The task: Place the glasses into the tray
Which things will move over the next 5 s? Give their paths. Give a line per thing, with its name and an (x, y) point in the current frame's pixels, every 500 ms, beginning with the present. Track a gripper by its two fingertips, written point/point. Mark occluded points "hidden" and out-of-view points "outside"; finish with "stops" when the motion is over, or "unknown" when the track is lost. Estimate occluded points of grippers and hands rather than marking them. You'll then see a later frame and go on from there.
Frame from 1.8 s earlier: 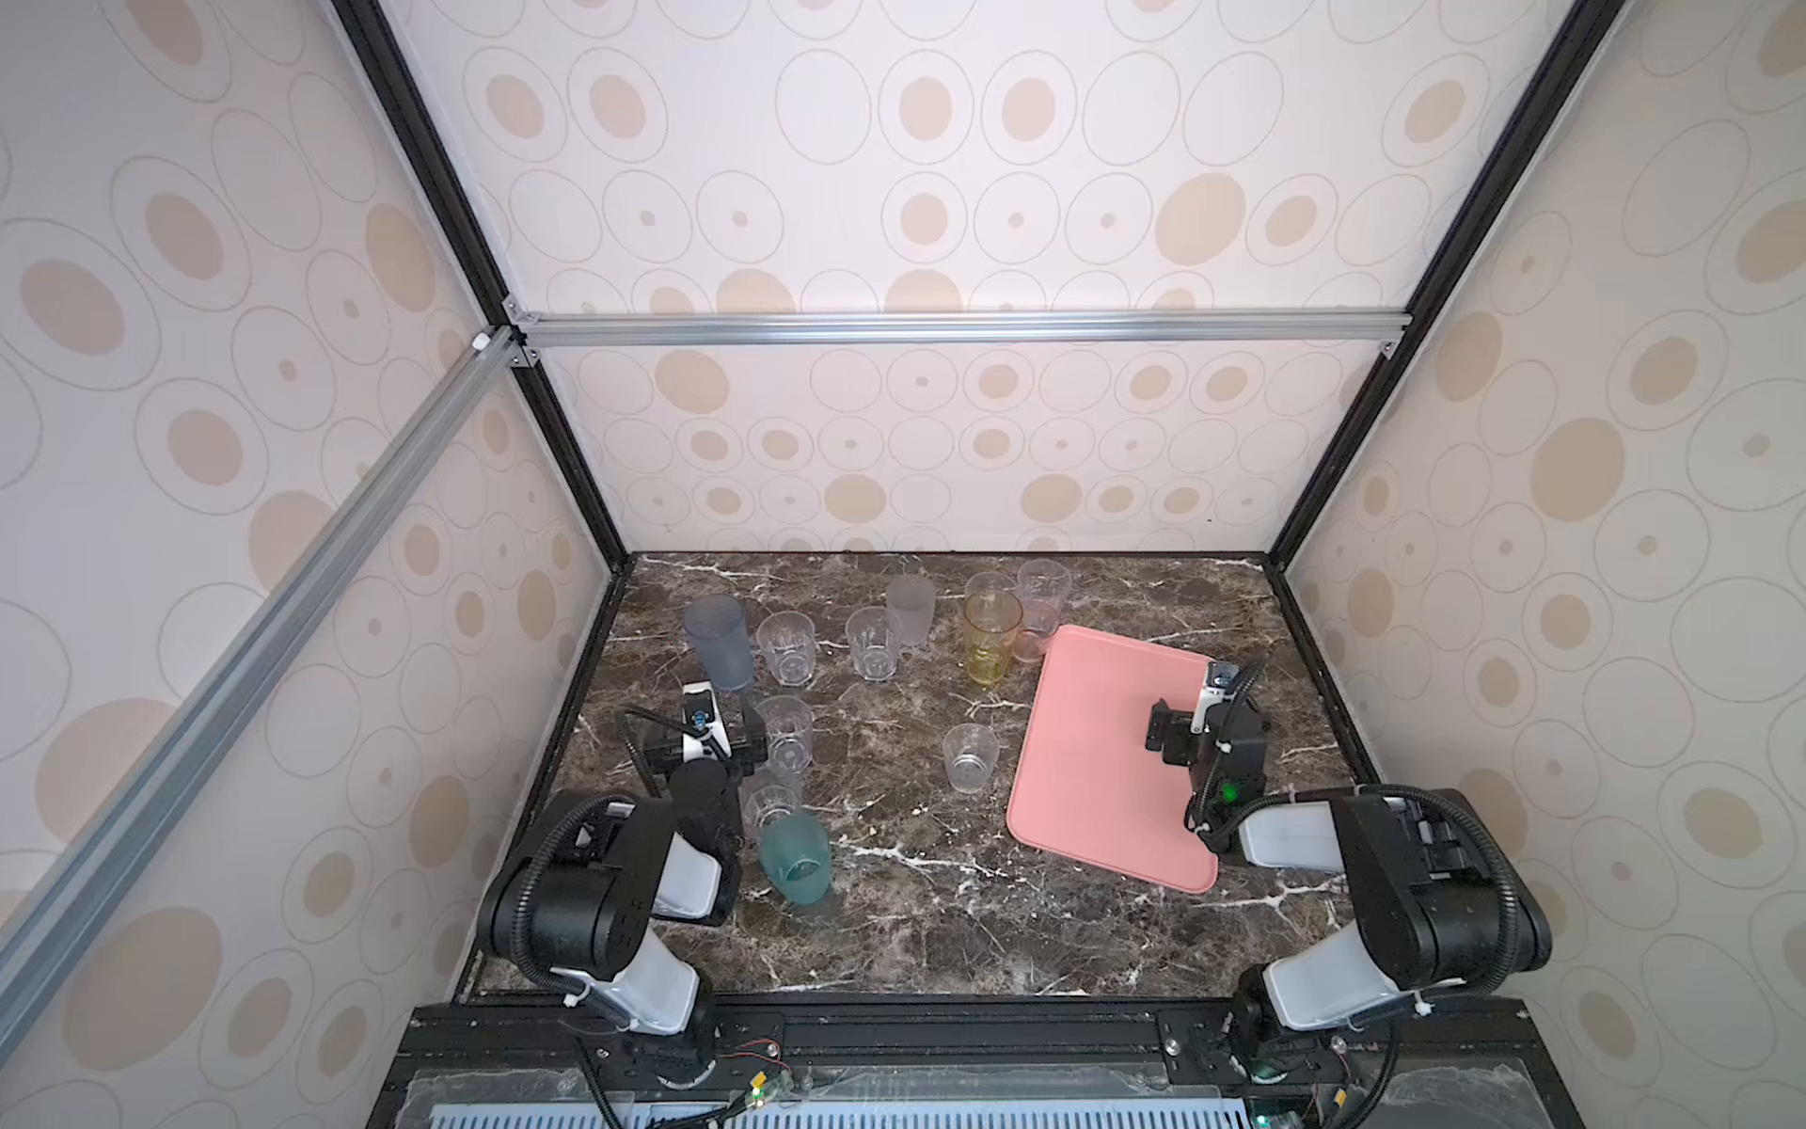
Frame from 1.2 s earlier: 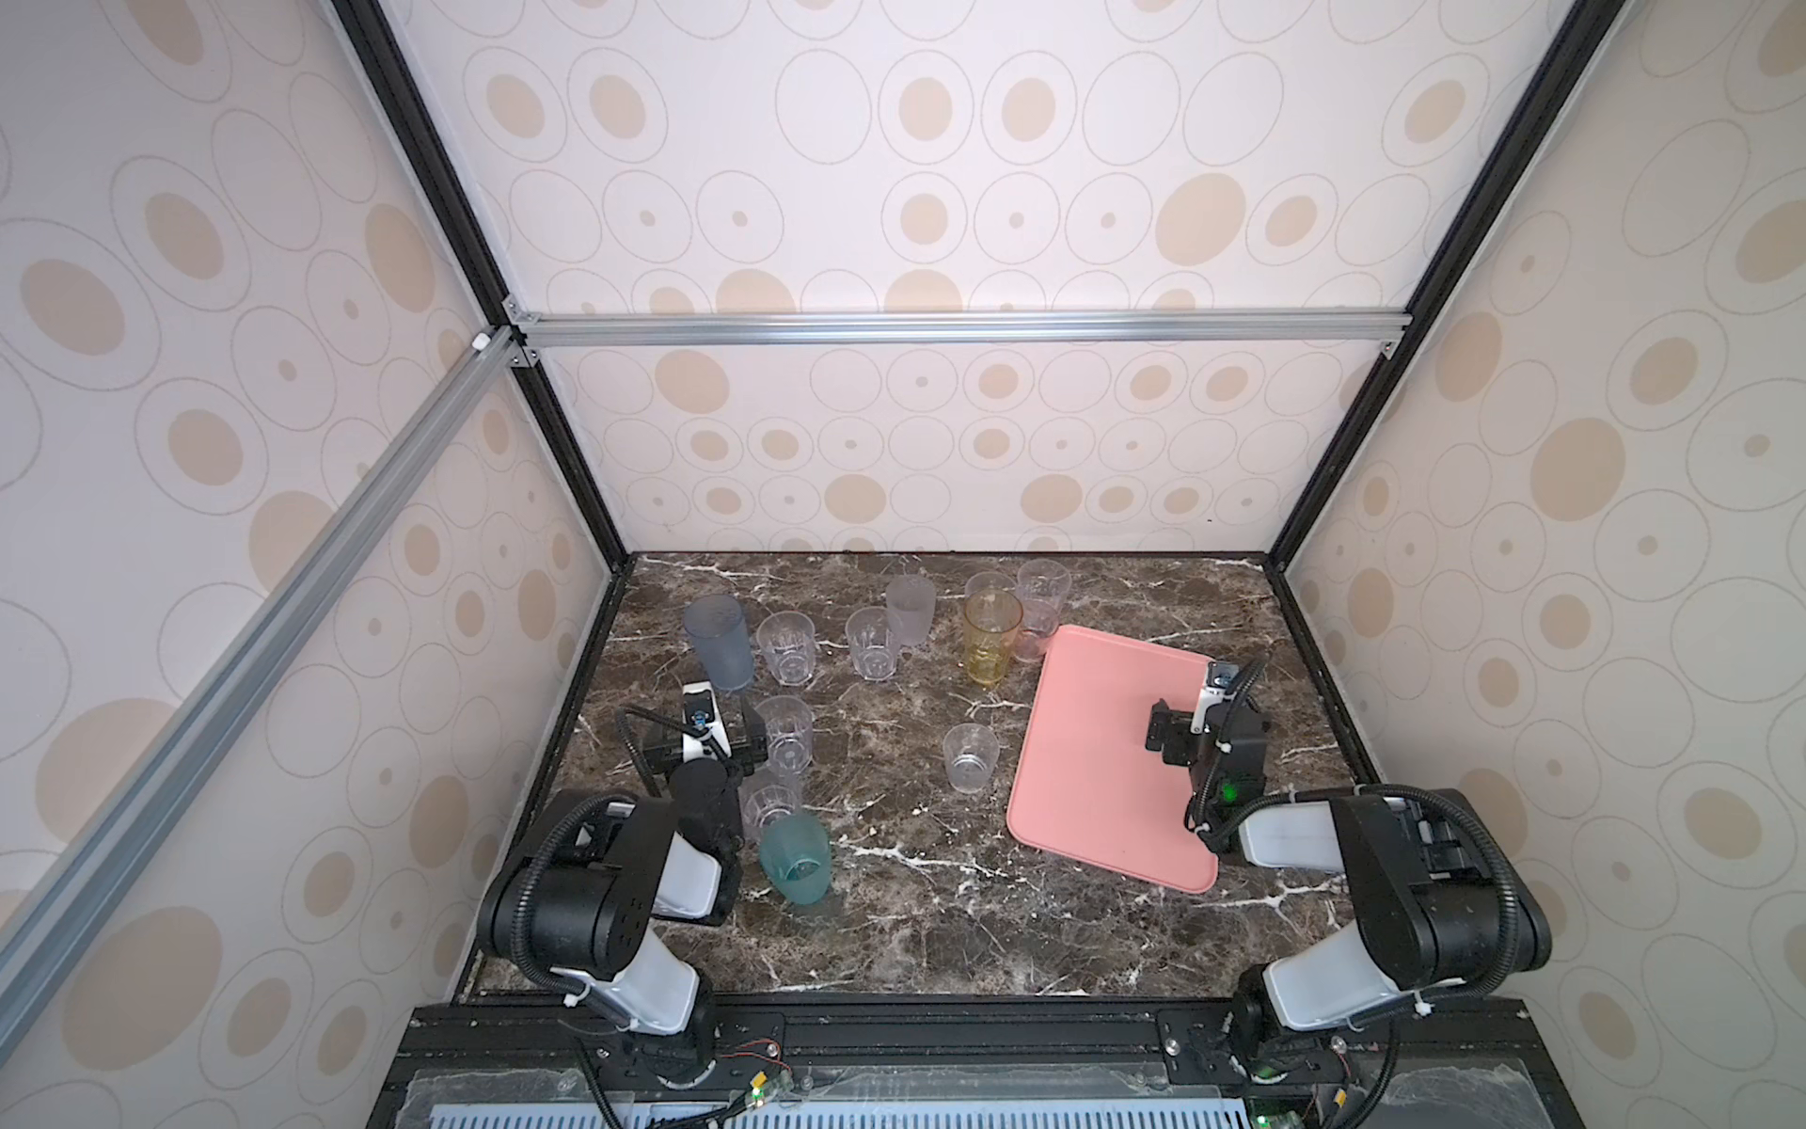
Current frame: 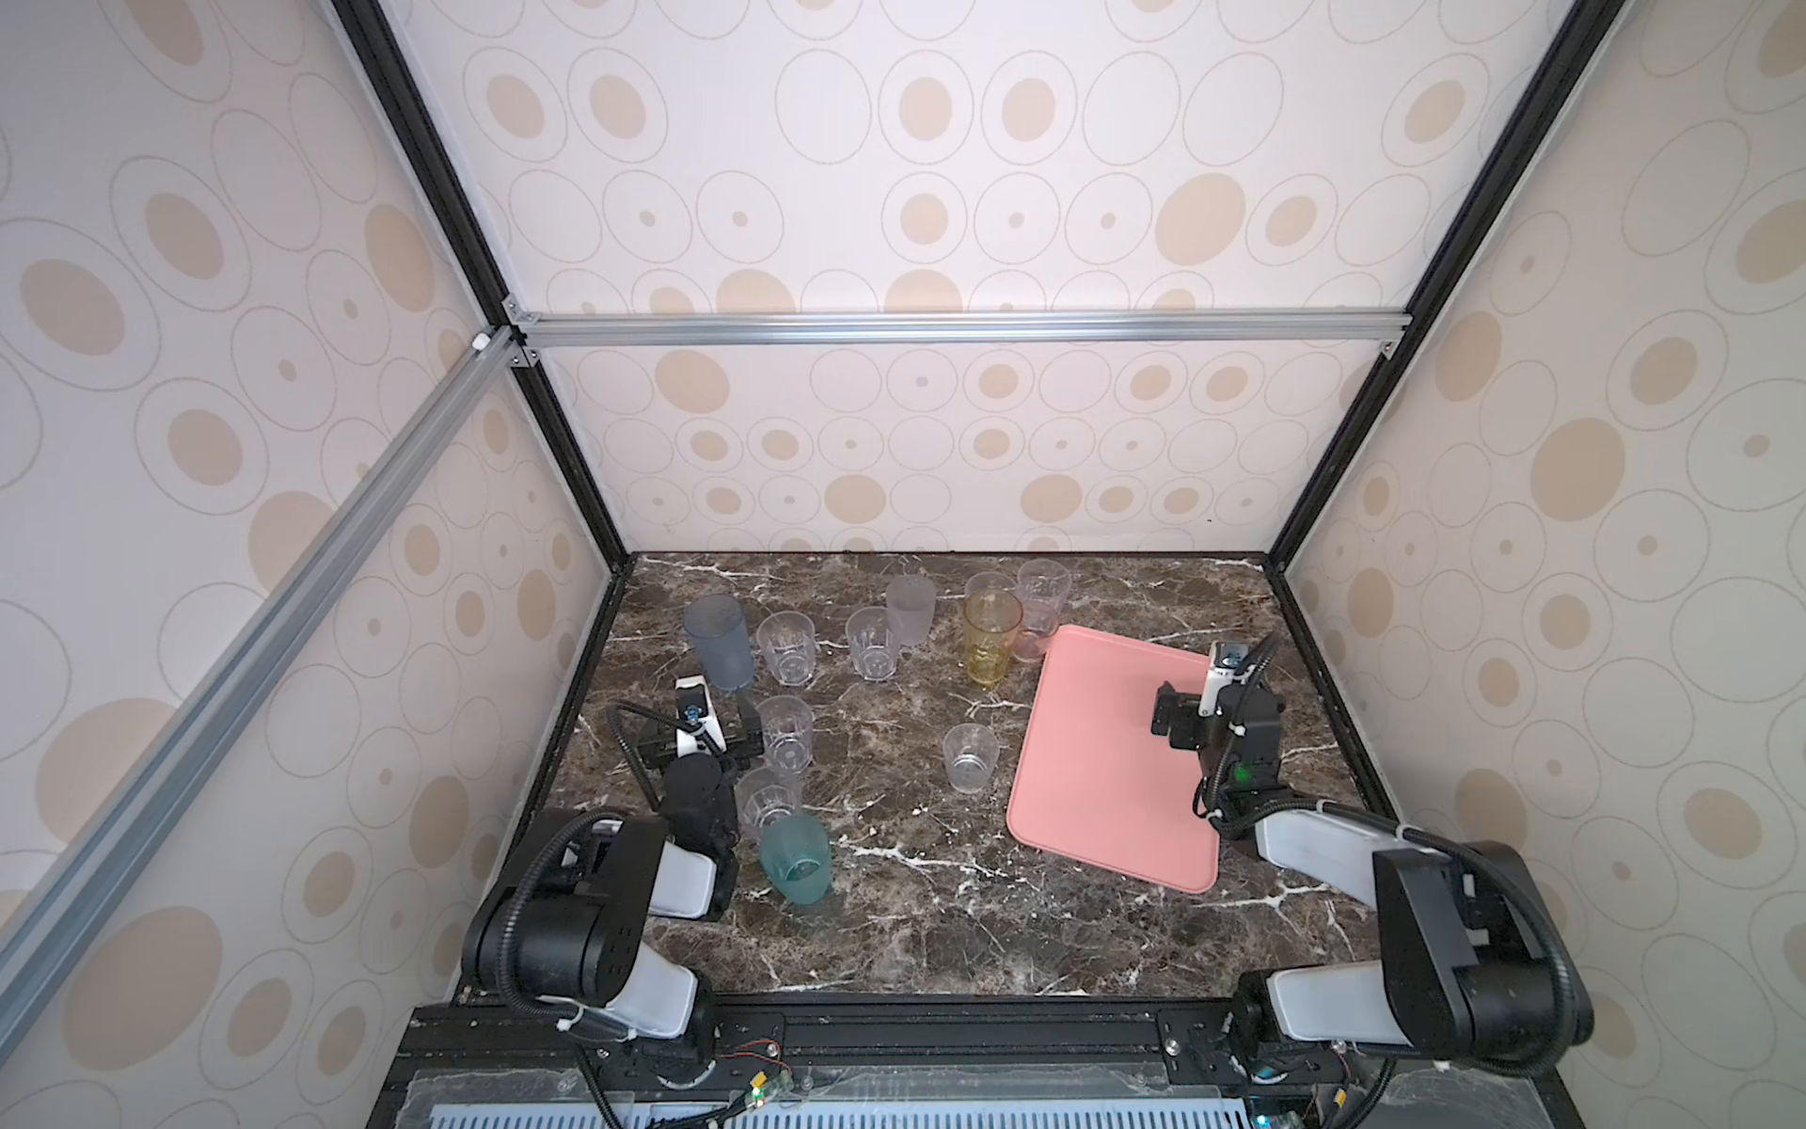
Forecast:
pink tray: (1123, 756) (1123, 756) (1123, 756) (1123, 756) (1134, 752) (1125, 769) (1119, 779) (1126, 785) (1122, 791) (1103, 793) (1061, 779)
small clear glass: (971, 754) (971, 754) (971, 754) (971, 754) (971, 754) (958, 754) (951, 754) (951, 754) (946, 754) (937, 754) (895, 751)
robot's left gripper: (663, 704)/(738, 692) (636, 702)/(710, 672) (681, 635)/(750, 613) (849, 687)/(911, 691) (881, 704)/(941, 711) (873, 703)/(934, 710) (821, 683)/(880, 685) (811, 692)/(869, 693) (804, 690)/(862, 690) (797, 690)/(855, 689) (785, 679)/(844, 677)
robot's right gripper: (1171, 682)/(1243, 688) (1185, 655)/(1251, 680) (1208, 745)/(1237, 767) (1215, 783)/(1229, 793) (1215, 801)/(1218, 803) (1157, 855)/(1180, 872) (1045, 844)/(1078, 833) (1026, 854)/(1038, 850) (1000, 827)/(1003, 827) (961, 795)/(963, 795) (914, 779)/(917, 779)

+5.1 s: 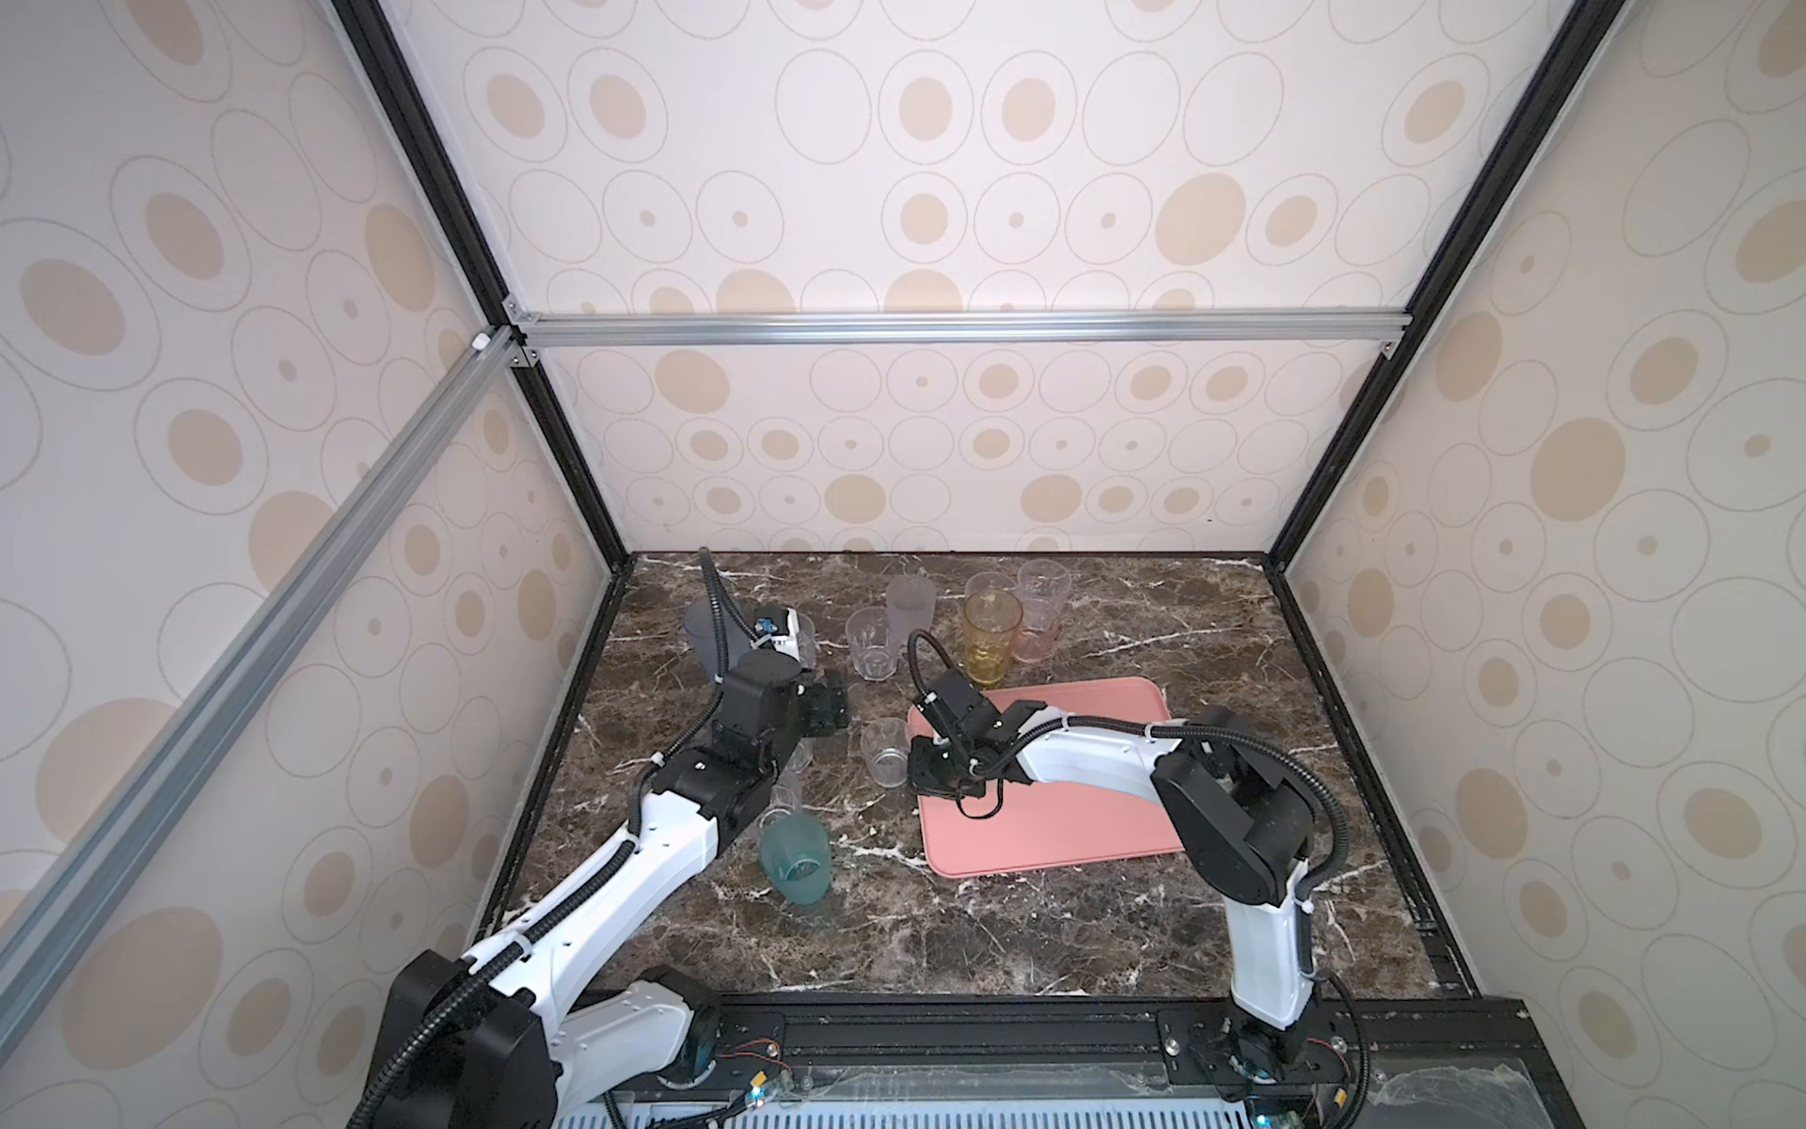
clear faceted glass: (872, 644) (872, 644) (872, 644) (872, 644) (872, 644) (905, 645) (965, 708) (953, 728) (950, 728) (945, 723) (943, 711)
robot's left gripper: (782, 672)/(841, 669) (785, 610)/(844, 610) (831, 578)/(868, 580) (841, 613)/(865, 617) (850, 627)/(854, 628) (842, 622)/(845, 622) (939, 699)/(942, 700) (926, 698)/(944, 704) (867, 645)/(892, 651) (845, 637)/(870, 641) (842, 638)/(867, 643)
robot's right gripper: (906, 780)/(919, 782) (973, 667)/(1000, 676) (976, 655)/(1001, 665) (983, 682)/(1008, 692) (985, 682)/(1009, 691) (994, 678)/(1017, 687) (1031, 709)/(1049, 715) (981, 721)/(1004, 728) (965, 715)/(981, 717) (973, 706)/(977, 706) (968, 694)/(972, 693)

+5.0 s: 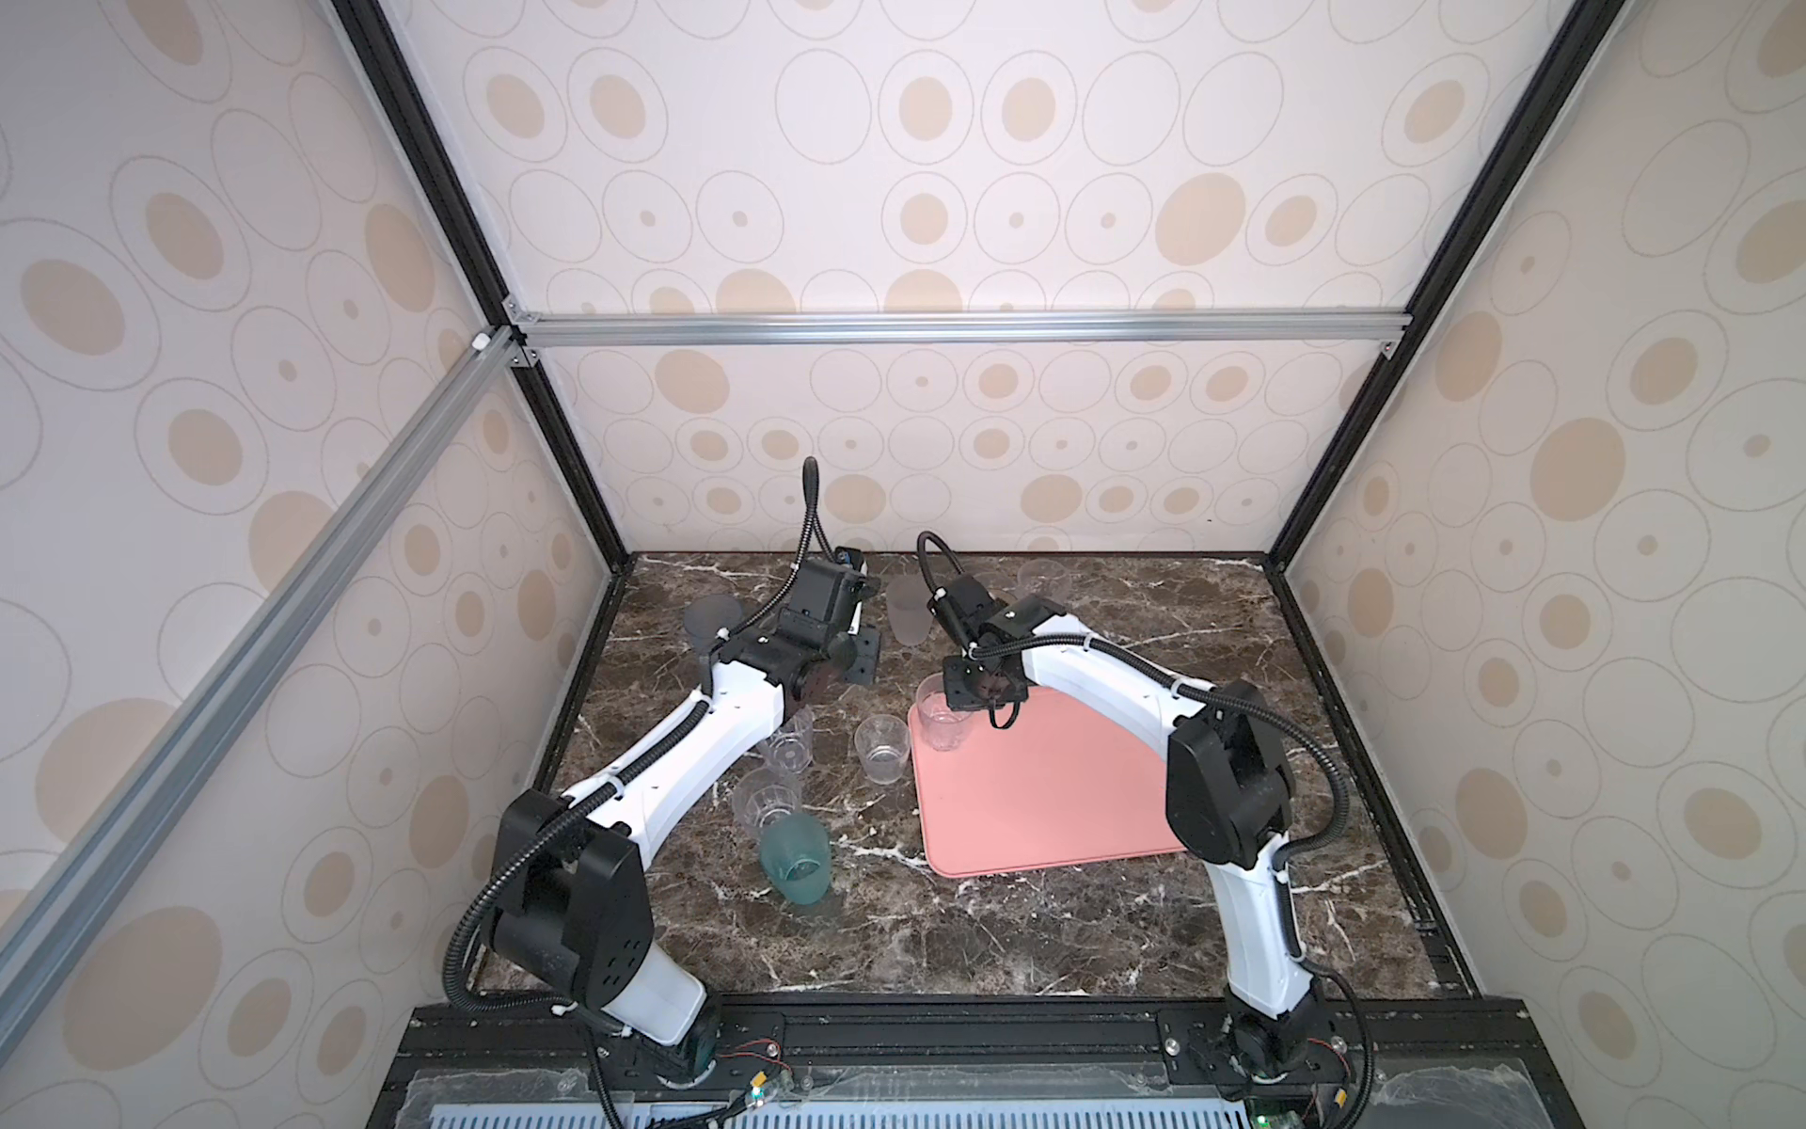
clear faceted glass: (782, 737) (782, 737) (782, 737) (782, 737) (785, 735) (817, 703) (866, 651) (902, 627) (935, 633) (1012, 654) (1026, 686)
robot's left gripper: (842, 638)/(867, 643) (794, 634)/(831, 639) (730, 690)/(763, 686) (739, 720)/(762, 716) (753, 725)/(755, 725) (768, 671)/(770, 671) (850, 620)/(851, 620) (881, 624)/(883, 624) (901, 611)/(919, 606) (862, 594)/(905, 591) (864, 626)/(906, 629)
robot's right gripper: (968, 694)/(972, 693) (947, 683)/(972, 681) (920, 680)/(945, 679) (922, 686)/(947, 685) (925, 692)/(949, 691) (923, 670)/(948, 669) (918, 616)/(952, 610) (920, 617)/(943, 612) (965, 615)/(968, 614) (1045, 631)/(1047, 631) (1052, 689)/(1054, 689)

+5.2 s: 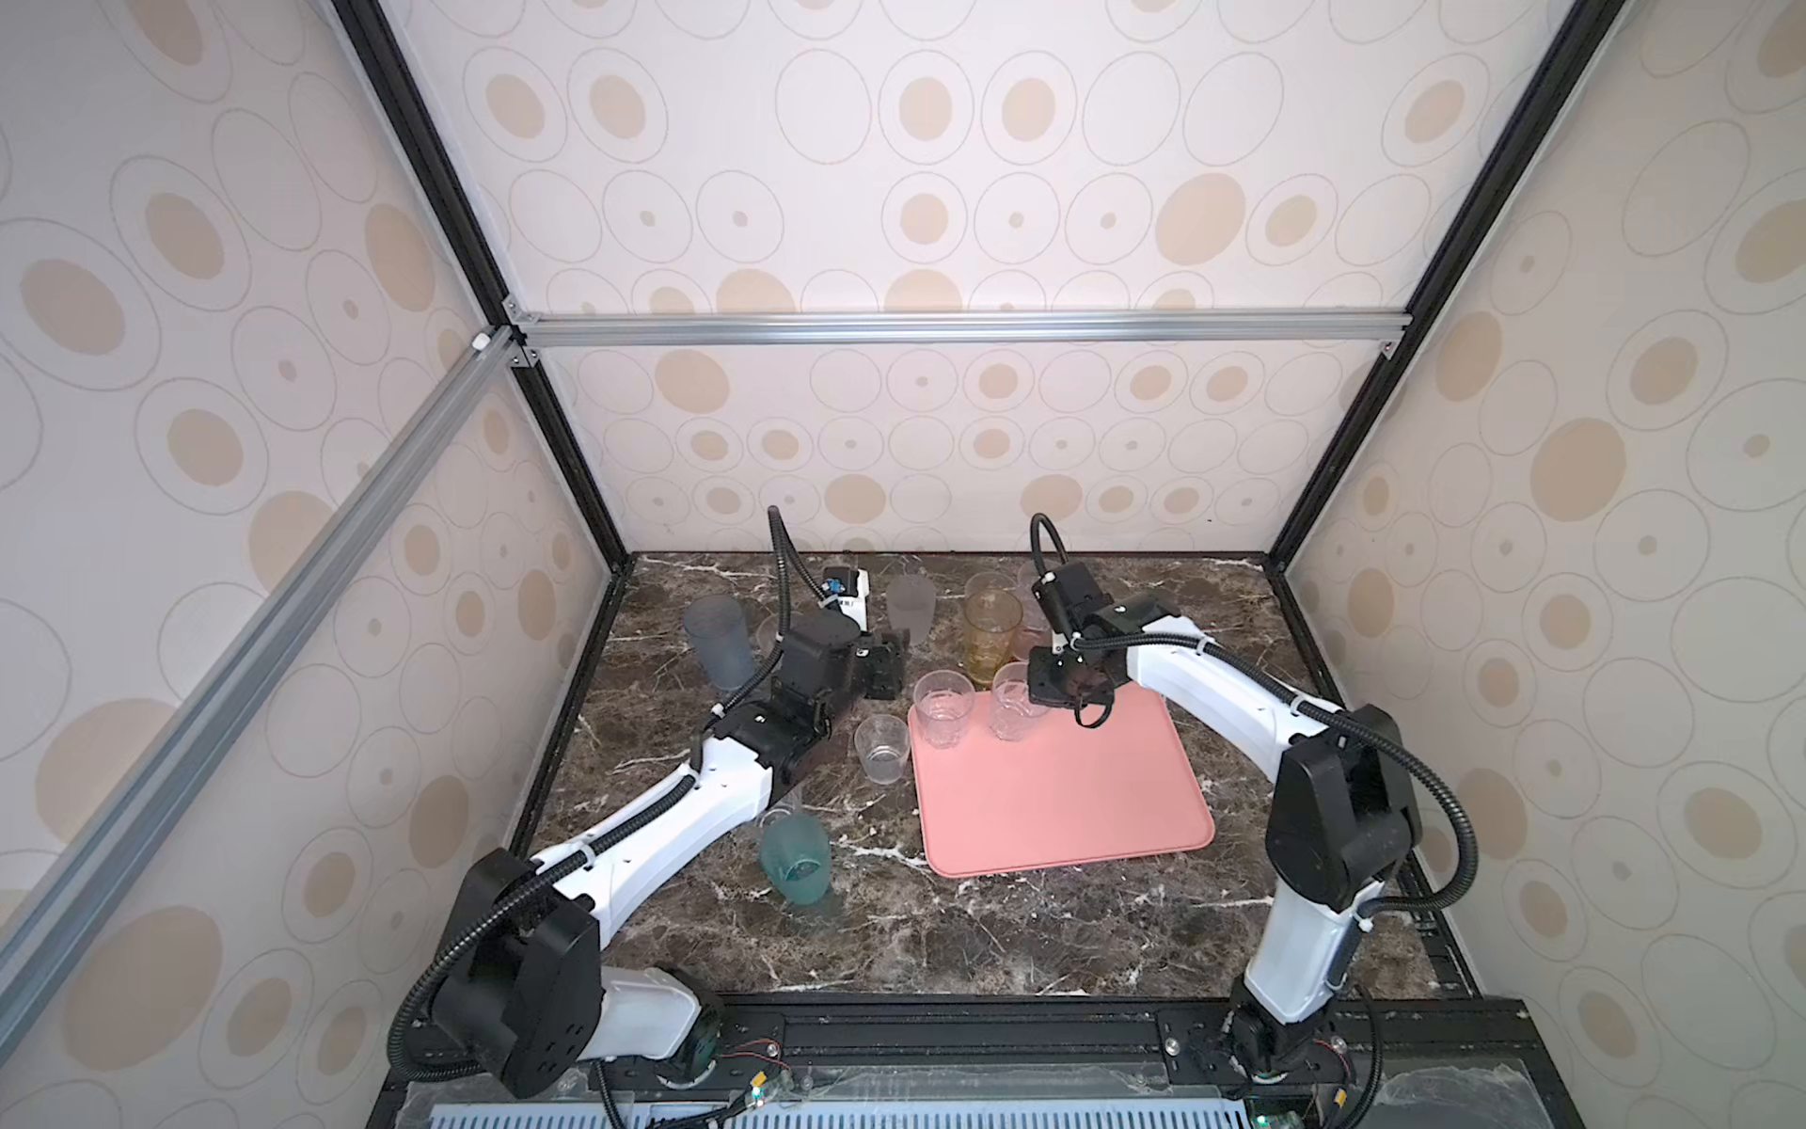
clear faceted glass: (787, 646) (787, 646) (787, 646) (787, 646) (787, 646) (787, 646) (787, 646) (787, 646) (789, 646) (818, 638) (909, 618)
robot's left gripper: (867, 632)/(908, 635) (869, 633)/(910, 635) (870, 635)/(911, 637) (870, 635)/(911, 638) (870, 636)/(911, 639) (820, 607)/(852, 608) (821, 624)/(844, 627) (802, 617)/(825, 620) (801, 639)/(815, 641) (814, 631)/(818, 632) (969, 631)/(974, 633)
robot's right gripper: (1045, 692)/(1047, 692) (1031, 697)/(1033, 697) (1025, 690)/(1028, 690) (1029, 690)/(1031, 690) (1024, 690)/(1039, 689) (1019, 667)/(1048, 667) (1012, 668)/(1041, 670) (1012, 671)/(1040, 673) (1011, 672)/(1039, 673) (1012, 671)/(1040, 672) (1076, 661)/(1106, 666)

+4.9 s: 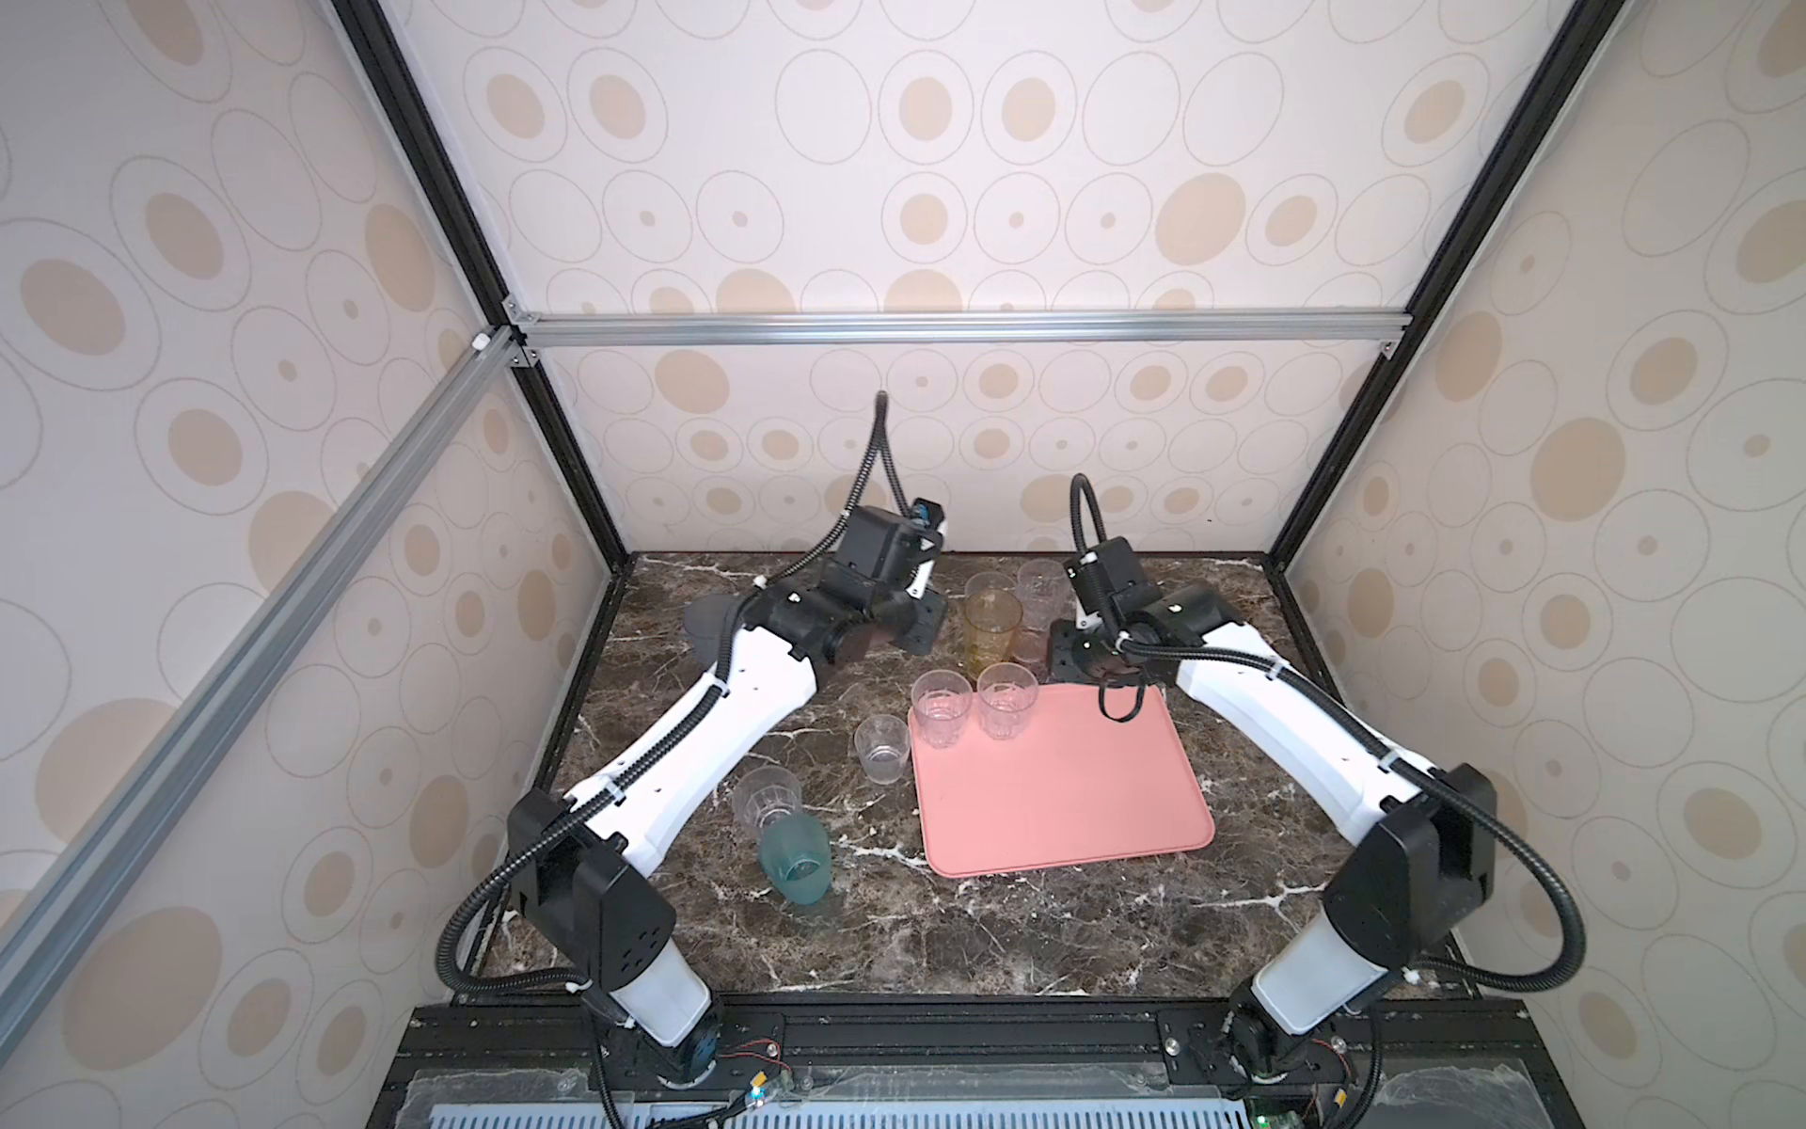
clear faceted glass: (909, 618) hidden hidden (1047, 796) (1047, 796) (1047, 796) (1058, 782) (1072, 720) (1072, 696) stops
robot's left gripper: (922, 602)/(926, 604) (1071, 782)/(1075, 786) (1063, 813)/(1070, 820) (1041, 749)/(1066, 774) (950, 682)/(981, 700) (944, 673)/(977, 690) (906, 664)/(941, 680) (896, 676)/(932, 691) (893, 678)/(929, 692) (894, 673)/(936, 690) (871, 661)/(936, 674)
robot's right gripper: (1050, 657)/(1079, 661) (1148, 697)/(1178, 707) (1134, 737)/(1162, 747) (1113, 740)/(1141, 751) (1080, 775)/(1109, 779) (1072, 779)/(1099, 781) (1088, 771)/(1091, 771) (1104, 711)/(1106, 711) (1099, 682)/(1102, 682) (1084, 665)/(1110, 666) (1082, 566)/(1114, 580)

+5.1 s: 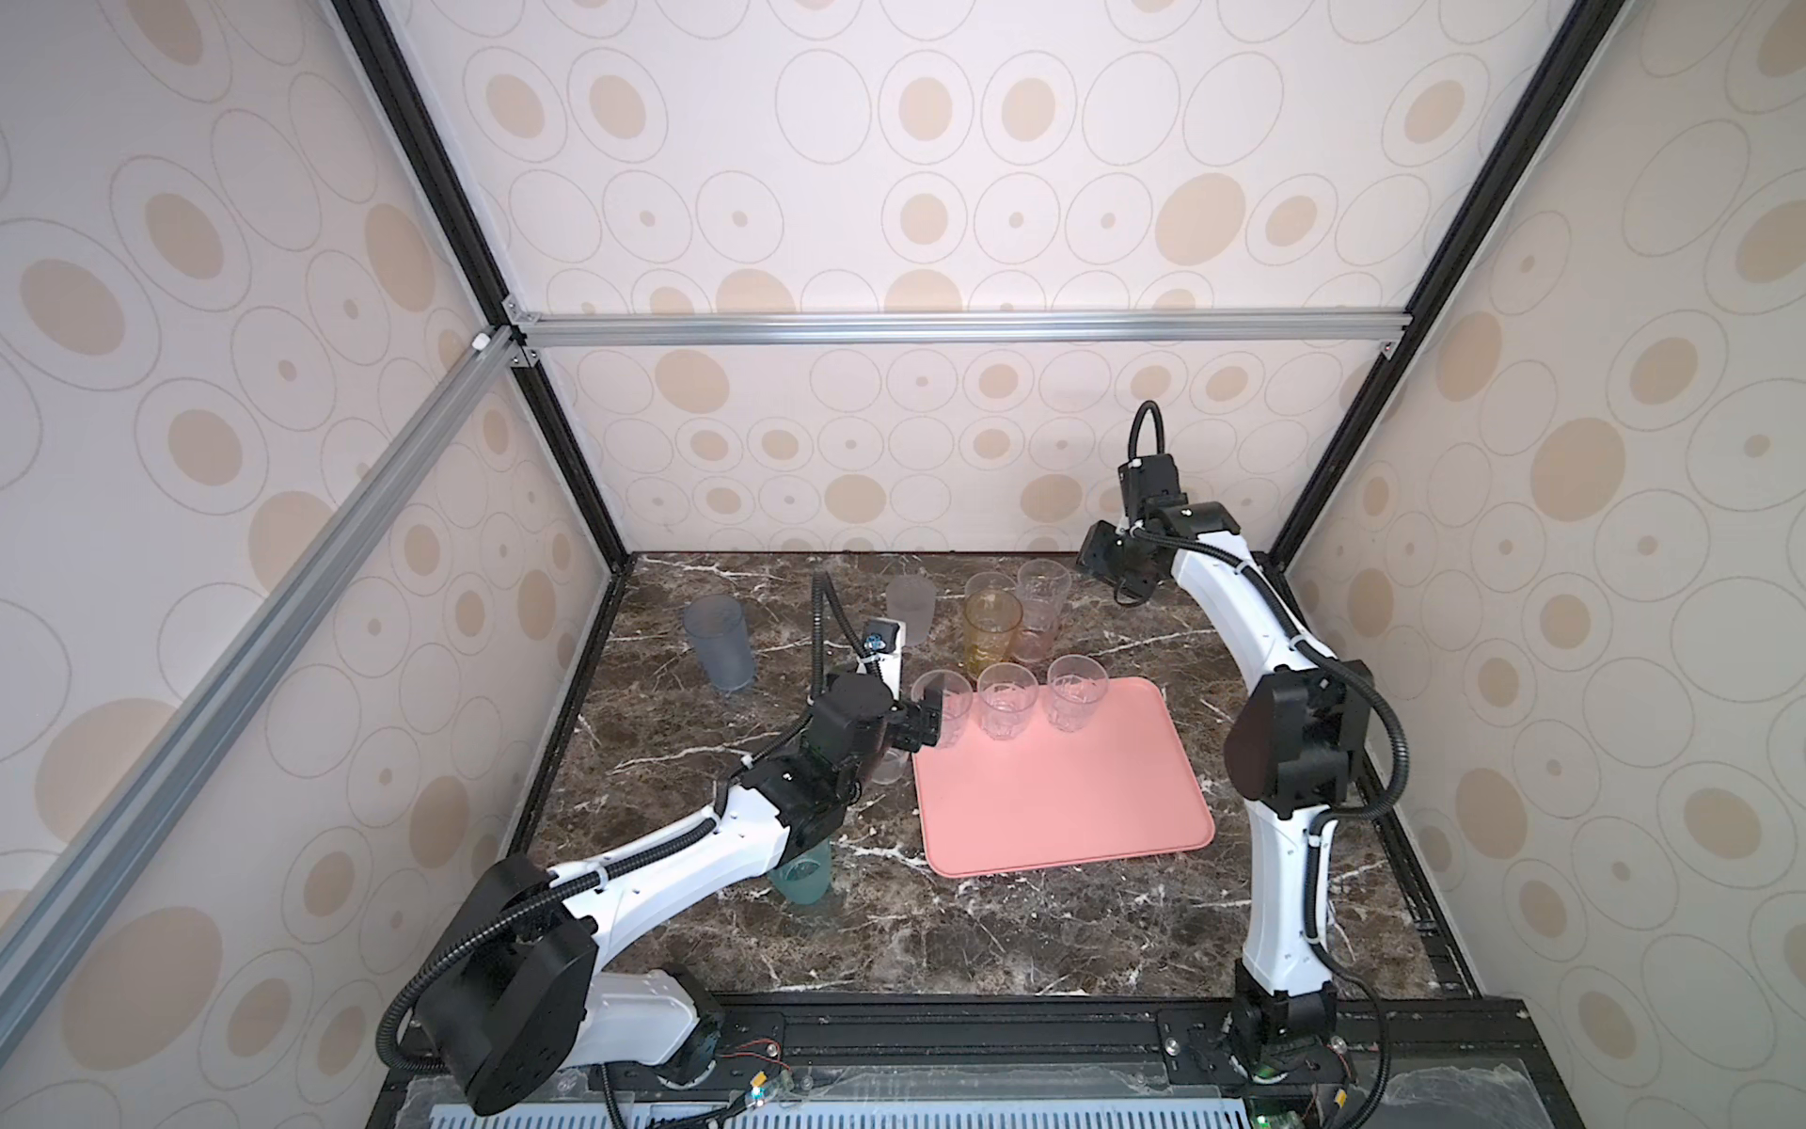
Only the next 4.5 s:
clear faceted glass: (1041, 596) (1041, 596) (1047, 598) (1081, 570) (1136, 631) (1143, 680) (1138, 690) (1140, 686) hidden hidden
robot's left gripper: (874, 663)/(938, 677) (892, 683)/(951, 698) (903, 695)/(960, 710) (906, 672)/(966, 688) (932, 675)/(991, 700) (935, 695)/(991, 724) (935, 695)/(991, 724) (911, 688)/(978, 719) (844, 637)/(916, 656) (760, 643)/(834, 643)
robot's right gripper: (1077, 556)/(1107, 572) (1061, 577)/(1080, 588) (1073, 592)/(1076, 593) (1111, 570)/(1114, 570) (1182, 644)/(1185, 645) (1172, 684)/(1175, 684) (1169, 686)/(1173, 687) (1159, 681)/(1184, 686) (1143, 661)/(1175, 673) (1006, 702)/(1038, 709)

